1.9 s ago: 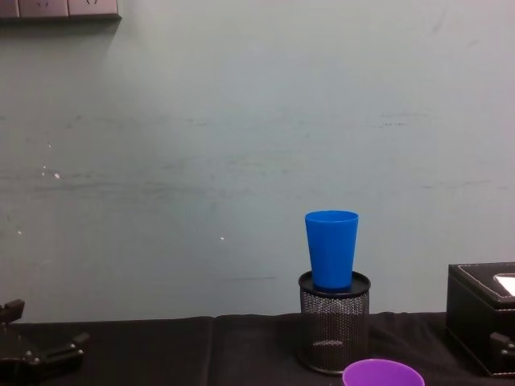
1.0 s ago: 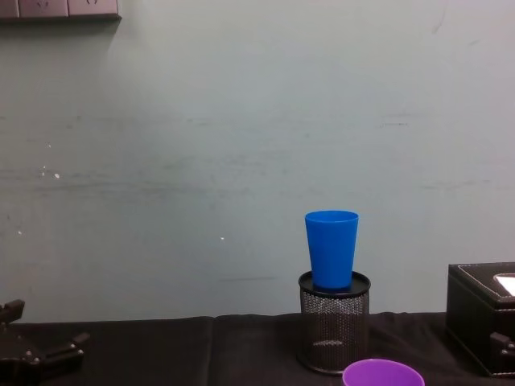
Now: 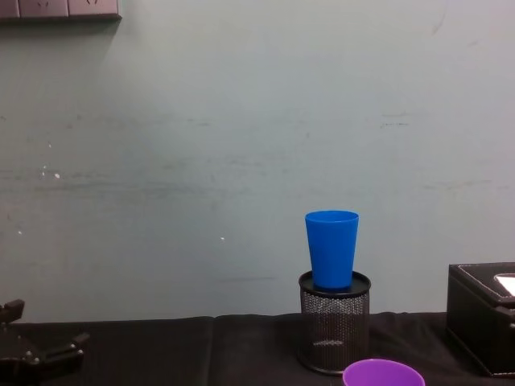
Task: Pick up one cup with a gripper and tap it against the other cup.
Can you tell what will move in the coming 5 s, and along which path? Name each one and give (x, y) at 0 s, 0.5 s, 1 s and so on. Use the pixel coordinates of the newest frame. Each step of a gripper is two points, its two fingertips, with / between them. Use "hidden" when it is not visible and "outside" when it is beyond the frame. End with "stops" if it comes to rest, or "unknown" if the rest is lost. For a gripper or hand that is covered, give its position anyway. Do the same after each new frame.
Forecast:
purple plastic cup: (383, 380) (383, 380) (383, 380) (383, 380) (383, 380) (383, 380) (384, 379) (385, 377) (385, 366) (390, 302) (388, 278)
robot's right gripper: (501, 318)/outside outside outside/(476, 384) outside/(439, 380) outside/(411, 378) outside/(391, 368) outside/(388, 369) outside/(381, 372) (346, 373)/(383, 343) (348, 273)/(386, 257) (345, 253)/(382, 237)

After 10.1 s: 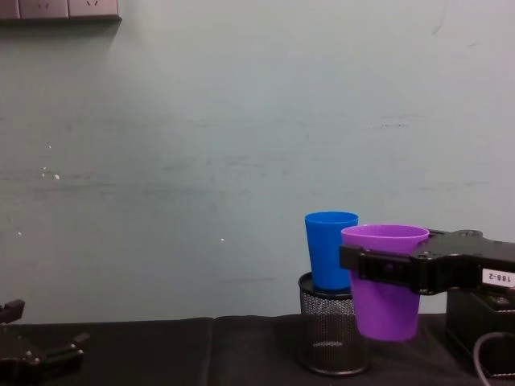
purple plastic cup: (385, 281) (385, 281) (385, 281) (385, 281) (385, 281) (380, 280) (369, 277) (354, 266) (346, 268) (339, 261) (340, 257)
robot's right gripper: (342, 256)/(380, 239) (342, 256)/(380, 239) (342, 256)/(380, 239) (342, 256)/(380, 239) (342, 256)/(380, 239) (342, 256)/(380, 239) (331, 254)/(369, 241) (319, 246)/(356, 233) (312, 248)/(348, 236) (306, 240)/(342, 230) (308, 237)/(344, 228)

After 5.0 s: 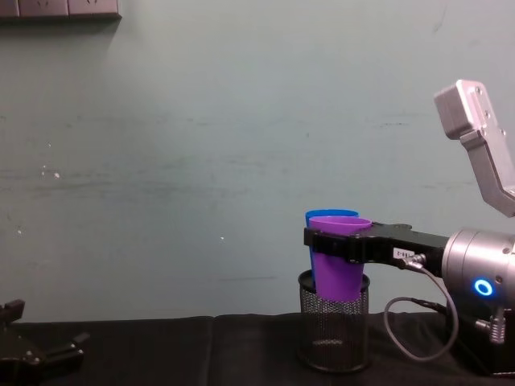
purple plastic cup: (340, 257) (337, 253) (331, 247) stops
robot's right gripper: (308, 237)/(344, 228) (307, 231)/(342, 224) (300, 224)/(336, 217) stops

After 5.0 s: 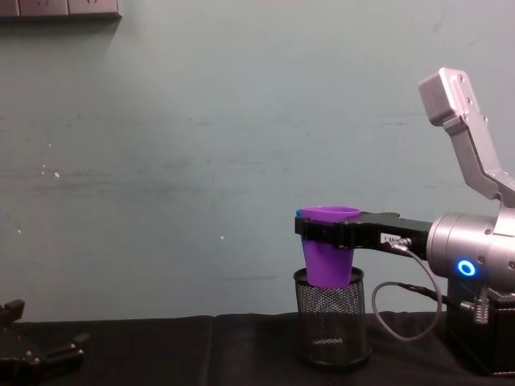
purple plastic cup: (328, 245) (328, 245) (328, 245) (328, 248) (328, 261) (348, 271) (366, 294) (378, 321) (388, 348) (388, 358) (387, 363)
blue plastic cup: (324, 244) (324, 244) (324, 244) (326, 244) (335, 248) stops
robot's right gripper: (299, 225)/(334, 218) (299, 225)/(334, 218) (299, 225)/(334, 218) (299, 226)/(334, 219) (296, 238)/(331, 230) (311, 243)/(346, 234) (327, 264)/(362, 251) (342, 308)/(379, 291) (349, 337)/(387, 318) (352, 357)/(389, 335) (346, 366)/(384, 340)

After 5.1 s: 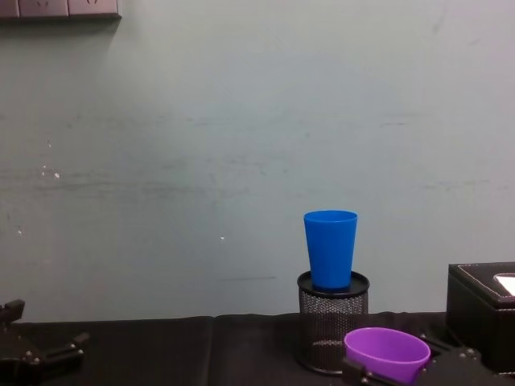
purple plastic cup: (386, 363) (387, 368) (385, 372) stops
robot's right gripper: (345, 368)/(383, 341) (345, 380)/(383, 350) outside/(382, 359) outside/(381, 363) outside/(381, 364) outside/(388, 360) (358, 297)/(414, 269) (437, 315)/(504, 300) (441, 337)/(507, 322) stops

